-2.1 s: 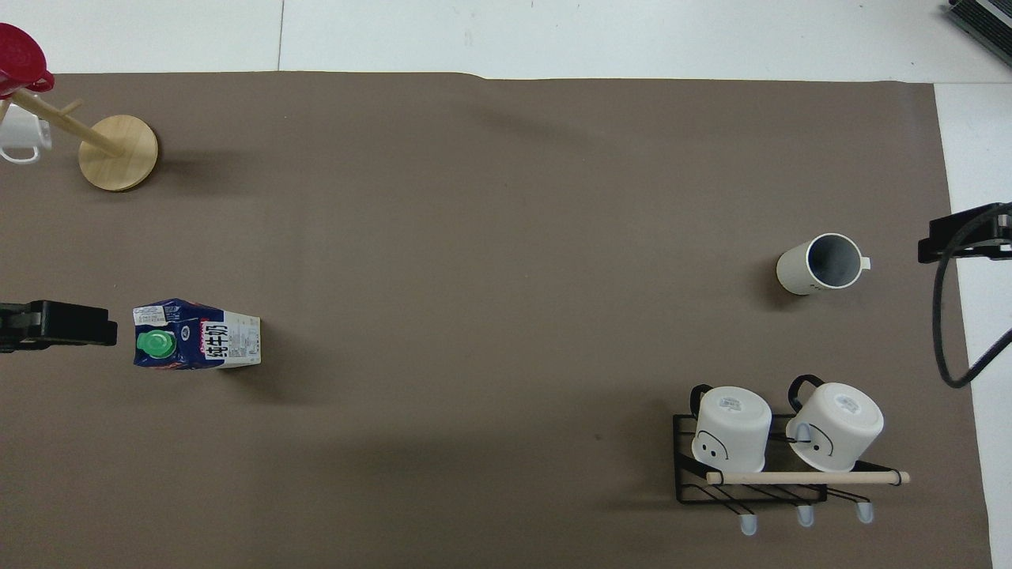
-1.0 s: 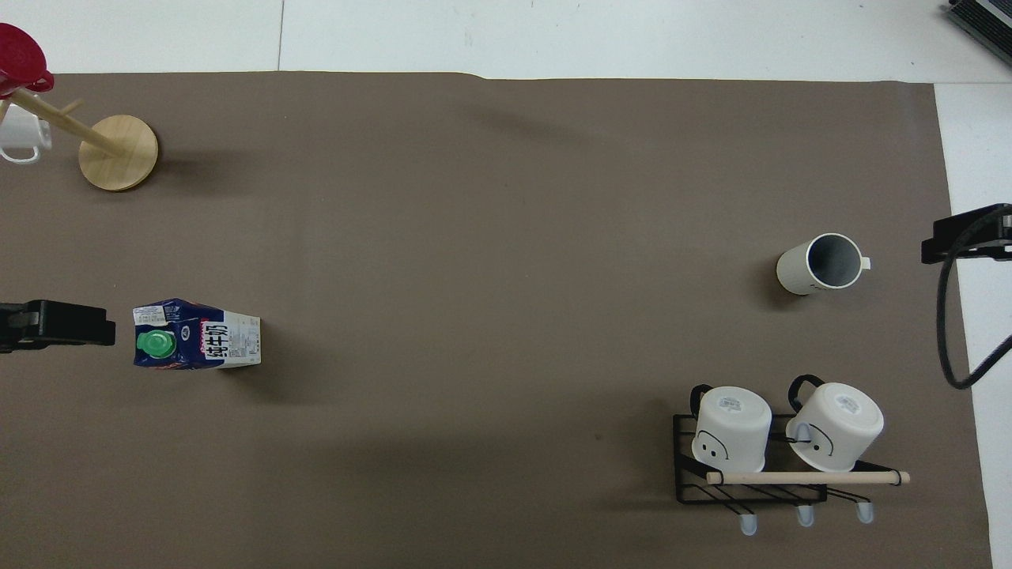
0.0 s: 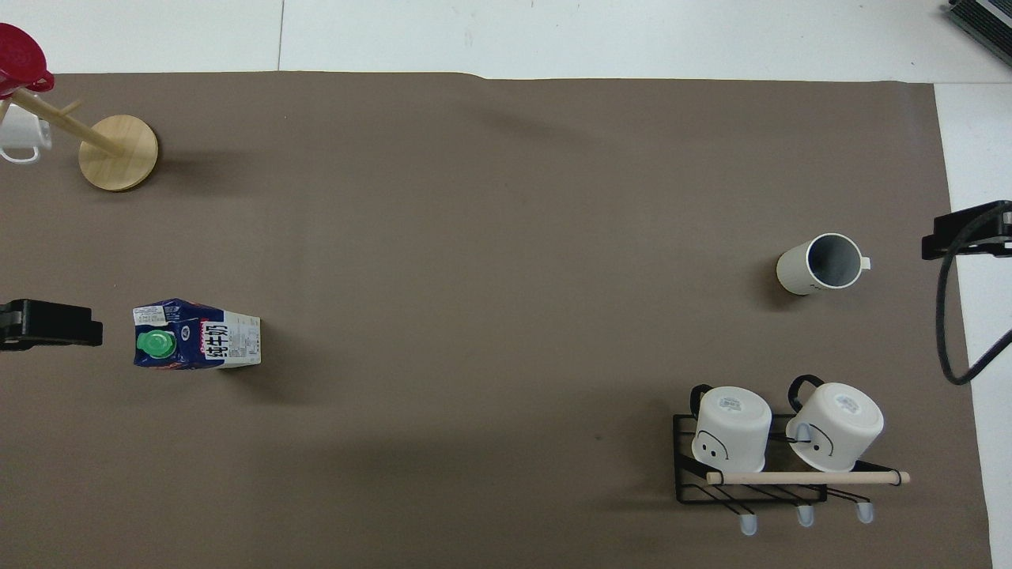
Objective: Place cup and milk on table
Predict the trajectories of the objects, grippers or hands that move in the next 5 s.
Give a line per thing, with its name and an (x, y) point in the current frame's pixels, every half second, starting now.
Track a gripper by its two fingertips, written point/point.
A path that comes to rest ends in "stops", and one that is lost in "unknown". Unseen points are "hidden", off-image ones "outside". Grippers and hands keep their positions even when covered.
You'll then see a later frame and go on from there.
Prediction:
white cup with grey interior: (822, 264) (822, 264) (822, 264) (822, 264) (822, 264) (822, 264) (813, 253) (725, 258) (636, 275) hidden hidden
robot's left gripper: (84, 333)/outside (83, 333)/outside (87, 336)/outside (139, 339)/(55, 350) (169, 333)/(93, 342) (189, 336)/(119, 337) (201, 335)/(134, 335) (195, 336)/(149, 335) (193, 335)/(155, 335) (192, 334)/(157, 334) (202, 328)/(169, 327)
robot's right gripper: outside/(930, 231) (981, 235)/(896, 224) (913, 242)/(844, 231) (885, 256)/(821, 245) (844, 263)/(786, 255) (814, 265)/(793, 263) (805, 247)/(802, 247) (695, 244)/(693, 244) (574, 283)/(571, 282) (526, 319)/(523, 319) (524, 326)/(510, 325)

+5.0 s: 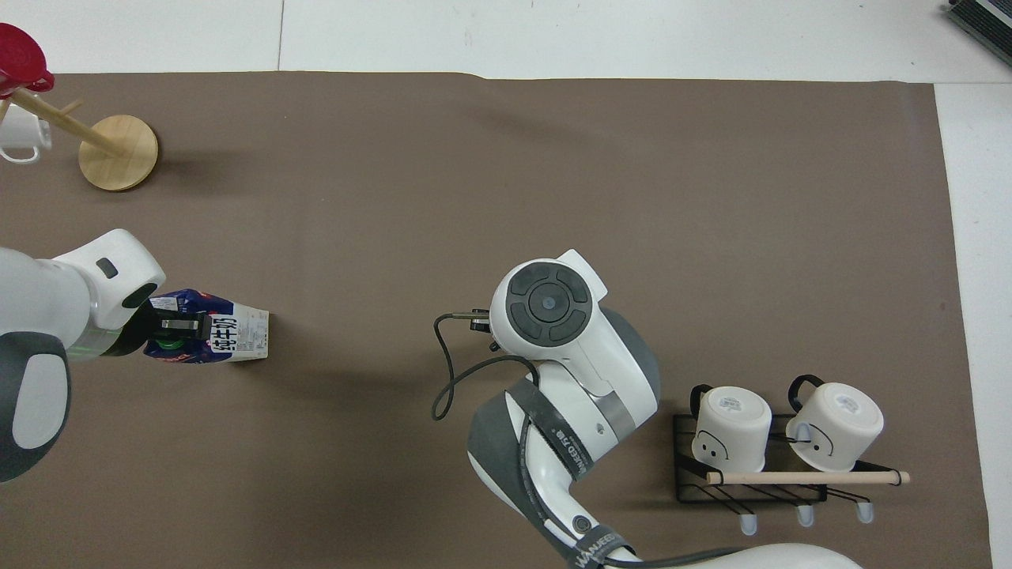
blue milk carton with green cap: (206, 327) (261, 316) (356, 330) (387, 335) (419, 334) stops
robot's left gripper: (201, 328)/(168, 327) (259, 316)/(225, 318) (357, 327)/(324, 332) (403, 333)/(371, 338) (425, 332)/(395, 337) (431, 329)/(389, 336) (442, 322)/(376, 333) (398, 305)/(321, 312) (263, 291)/(177, 294) (147, 311)/(53, 313) (146, 312)/(51, 313)
robot's right gripper: (523, 327)/(512, 325) (574, 301)/(512, 289) (761, 254)/(687, 241) (871, 249)/(793, 237) (924, 255)/(835, 250) (925, 273)/(835, 272) (930, 273)/(839, 276) stops

